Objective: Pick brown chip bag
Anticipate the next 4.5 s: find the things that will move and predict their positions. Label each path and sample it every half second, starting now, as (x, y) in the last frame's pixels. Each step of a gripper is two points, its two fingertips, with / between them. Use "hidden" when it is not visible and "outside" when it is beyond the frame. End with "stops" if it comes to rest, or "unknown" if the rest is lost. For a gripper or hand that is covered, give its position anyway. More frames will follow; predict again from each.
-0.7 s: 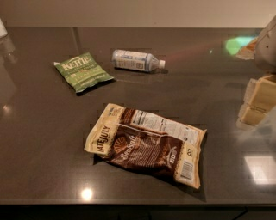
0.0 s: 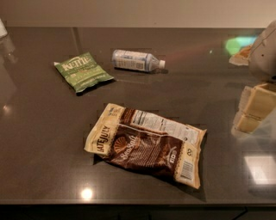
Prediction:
brown chip bag: (146, 144) (146, 144) (146, 144) (146, 144) (146, 144) (145, 144) (141, 146) (137, 148) (136, 139) (135, 123)
robot gripper: (230, 61)/(237, 135) (209, 77)/(216, 149) (196, 91)/(198, 164) (187, 104)/(184, 177) (180, 114)/(176, 183) (174, 124)/(169, 182) (170, 131)/(167, 169) (167, 138)/(165, 155) (168, 128)/(167, 138) (171, 109)/(170, 117)

